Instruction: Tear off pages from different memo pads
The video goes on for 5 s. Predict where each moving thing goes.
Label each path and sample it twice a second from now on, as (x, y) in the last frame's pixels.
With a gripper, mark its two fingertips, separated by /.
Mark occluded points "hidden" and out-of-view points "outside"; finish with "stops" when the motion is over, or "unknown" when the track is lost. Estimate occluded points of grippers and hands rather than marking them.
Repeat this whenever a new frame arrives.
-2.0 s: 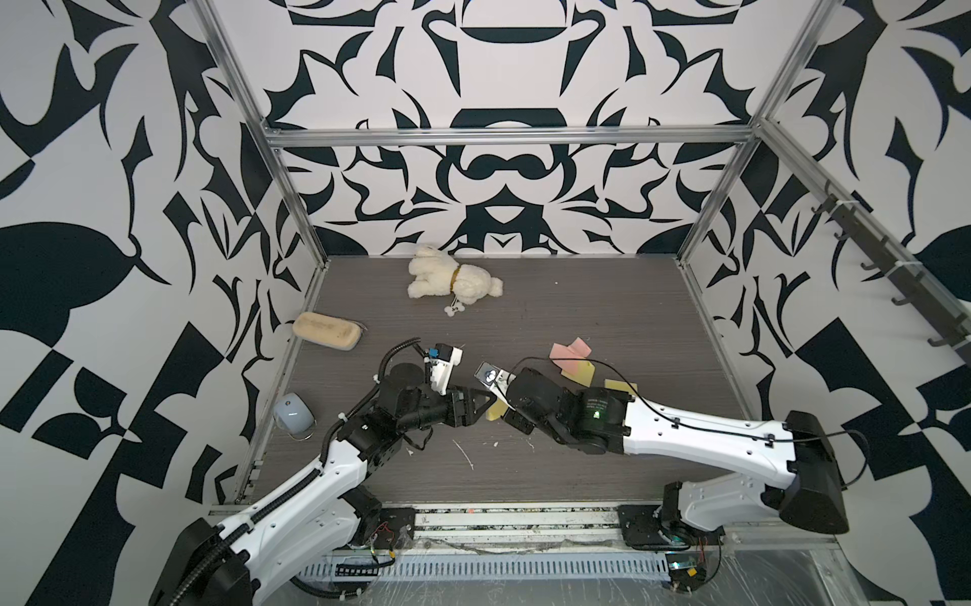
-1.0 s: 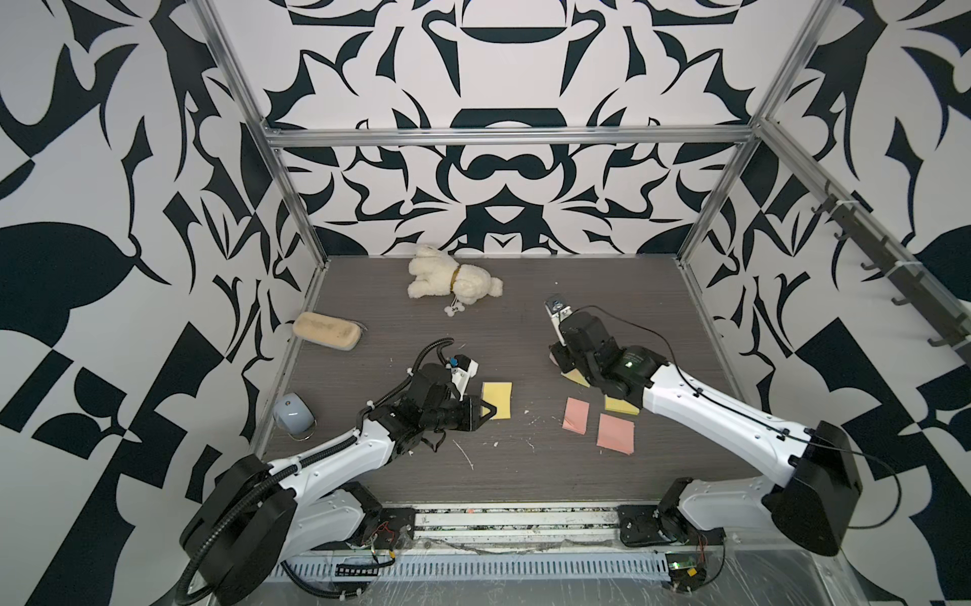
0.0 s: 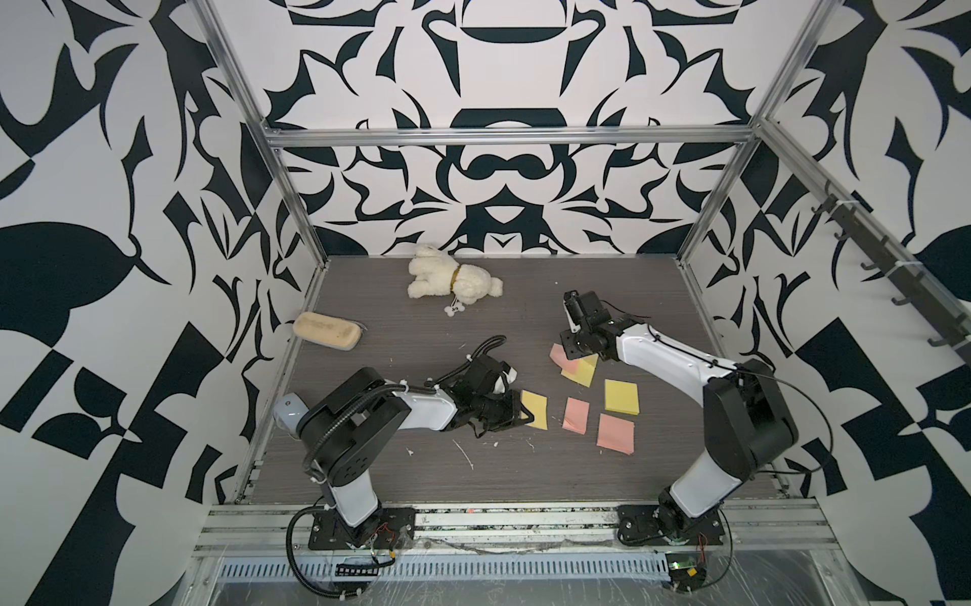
yellow memo pad: (532, 409) (552, 414) stops
blue memo pad: hidden hidden hidden (440, 400) (440, 397) (441, 393) (442, 391) (444, 386) (462, 375) (468, 378) (469, 382)
blue memo page: hidden hidden hidden (440, 400) (440, 397) (441, 393) (442, 391) (444, 386) (462, 375) (468, 378) (469, 382)
robot's left gripper: (531, 420)/(533, 419) (547, 425)/(554, 421) (506, 405)/(526, 400) (411, 401)/(431, 386) (424, 401)/(438, 388) (439, 400)/(450, 390) (439, 405)/(450, 394) (431, 400)/(446, 386) (430, 377)/(444, 362) (454, 369)/(466, 357) (462, 361)/(463, 360)
robot's right gripper: (568, 341)/(580, 338) (570, 332)/(585, 329) (516, 350)/(527, 346) (455, 398)/(467, 394) (438, 409)/(448, 409) (442, 397)/(452, 400) (447, 398)/(450, 398) (445, 391)/(446, 391) (476, 378)/(477, 379) (477, 380)/(477, 380) (481, 388)/(481, 388)

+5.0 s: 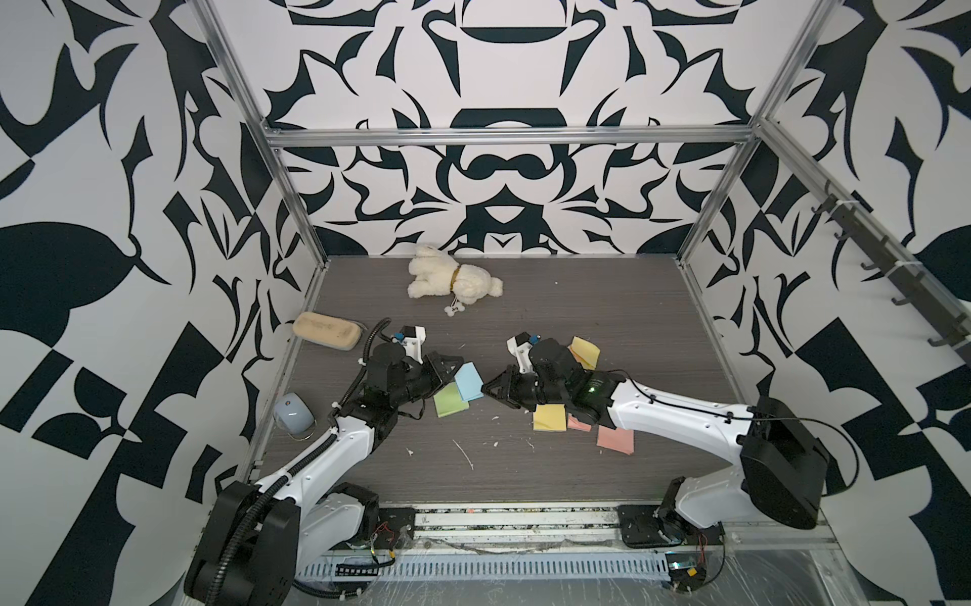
blue memo pad: (469, 382) (478, 402) (483, 411) stops
blue memo page: (469, 382) (478, 402) (483, 411) stops
robot's left gripper: (462, 361)/(463, 360) (466, 370)/(467, 369) (487, 388)/(488, 387) (490, 388)/(491, 388) stops
robot's right gripper: (481, 388)/(481, 389) (497, 392)/(506, 391) (492, 430)/(503, 409) (487, 443)/(496, 418) (483, 438)/(492, 417) (483, 436)/(493, 416) (482, 432)/(492, 413) (480, 440)/(490, 419) (483, 432)/(488, 421) (483, 426)/(484, 424) (481, 423)/(481, 422)

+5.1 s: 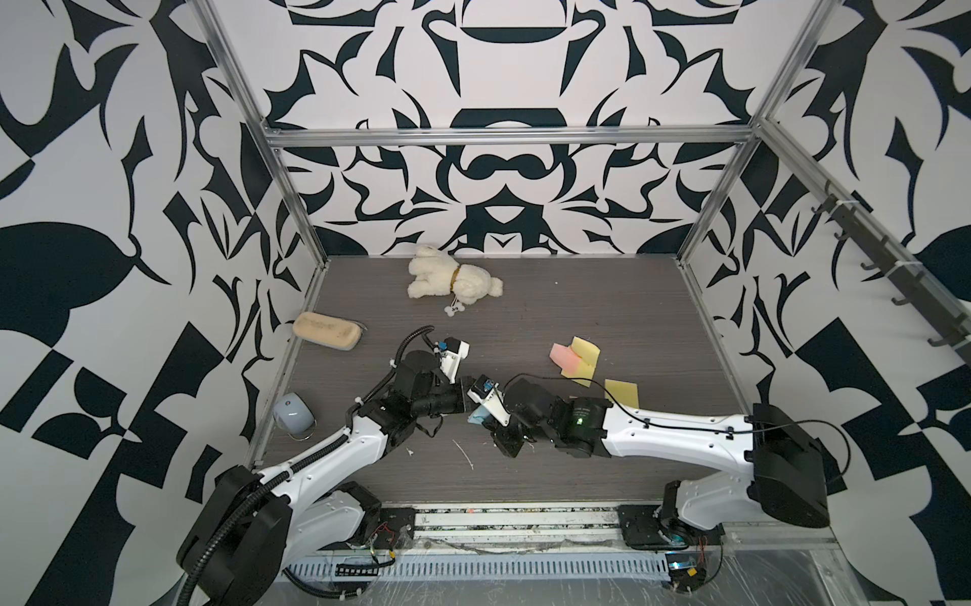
robot's right gripper: (481, 422)/(481, 421) (492, 428)/(501, 418) (483, 434)/(495, 416) (474, 439)/(487, 418) stops

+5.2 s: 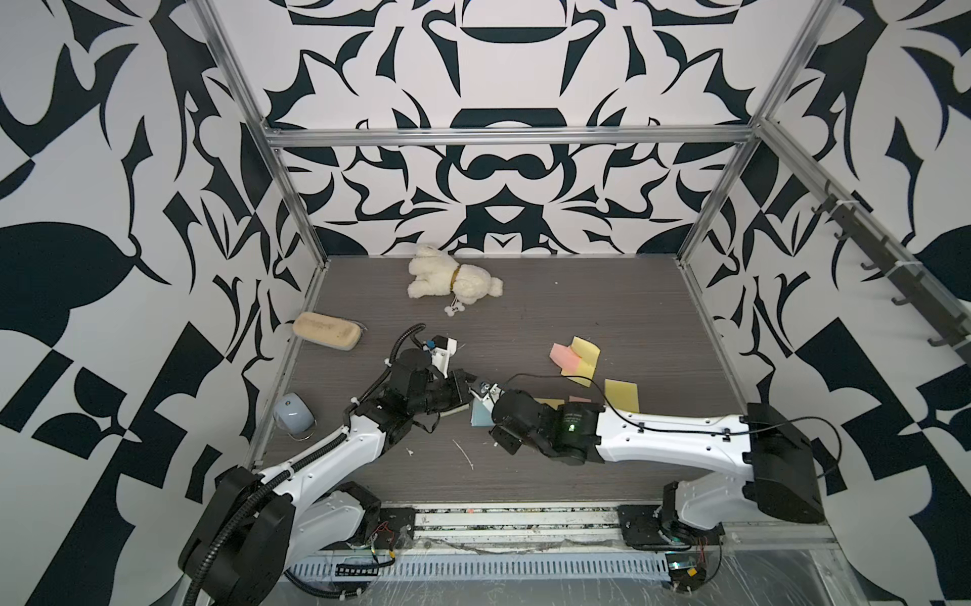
robot's right gripper: (489, 412)/(490, 412) (483, 434)/(493, 420) (477, 432)/(487, 416) (478, 424)/(484, 415) (476, 427)/(482, 417) (474, 422)/(479, 413) (478, 411)/(478, 411) (482, 400)/(482, 400) (483, 403)/(489, 398) (503, 421)/(515, 409) (494, 437)/(506, 420)

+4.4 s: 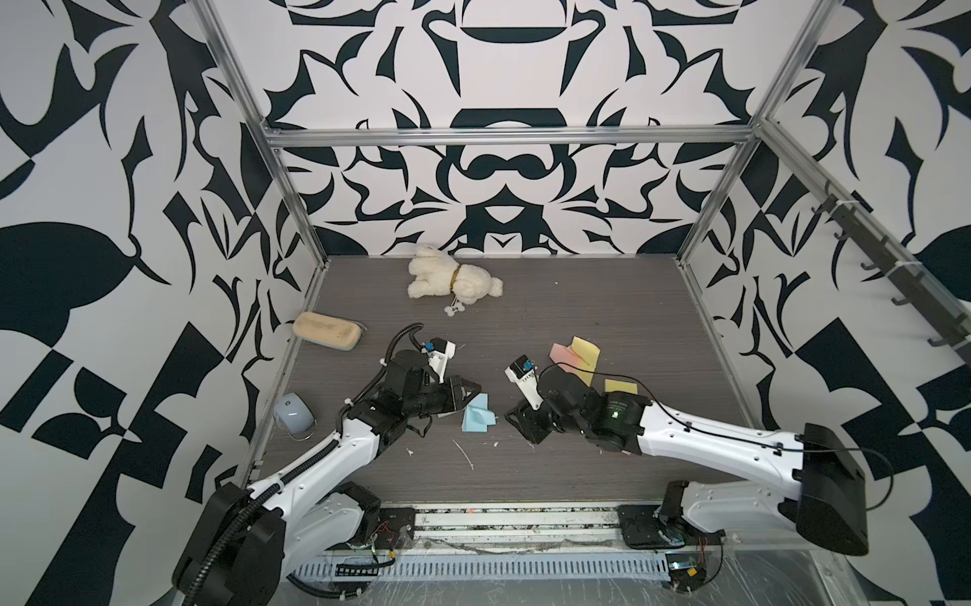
robot's right gripper: (502, 417)/(514, 406) (495, 432)/(508, 416) (477, 438)/(490, 418) (469, 428)/(481, 412) (467, 428)/(480, 412) (471, 417)/(480, 406) (467, 425)/(479, 410) (468, 421)/(478, 410) (474, 413)/(478, 408) (472, 417)/(472, 417) (479, 405)/(483, 402)

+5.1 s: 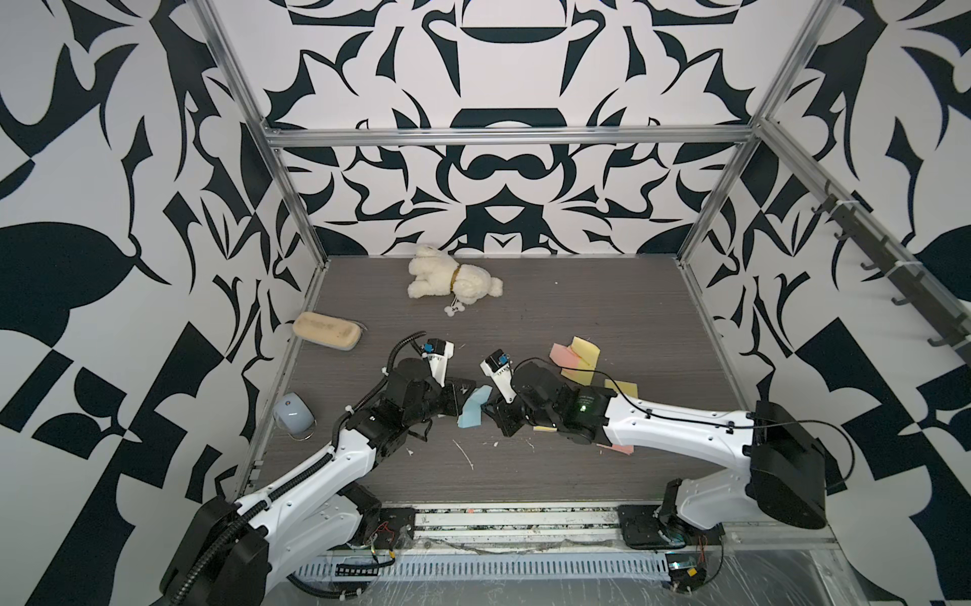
blue memo pad: (470, 409) (470, 410) (470, 413) (472, 415) (473, 419) (480, 412) (489, 401) (492, 397) (500, 396) (512, 394) (525, 378)
blue memo page: (476, 403) (474, 409) (472, 413) (472, 415) (473, 418) (481, 410) (490, 400) (501, 387) (514, 371) hidden (593, 361)
robot's left gripper: (474, 384)/(475, 384) (473, 386)/(474, 386) (474, 390)/(475, 390) (476, 392)/(477, 392) (476, 392)/(478, 392) (466, 386)/(482, 389) (479, 400)/(491, 403) (488, 393)/(491, 394) (493, 401)/(494, 401) (516, 390)/(517, 390) (525, 377)/(526, 377)
robot's right gripper: (479, 405)/(486, 400) (501, 402)/(511, 396) (479, 440)/(490, 421) (465, 427)/(472, 414) (477, 411)/(477, 411) (493, 392)/(493, 392) (497, 391)/(497, 391) (499, 389)/(499, 389) (558, 339)/(559, 339) (585, 354)/(590, 352) (579, 347)/(596, 344)

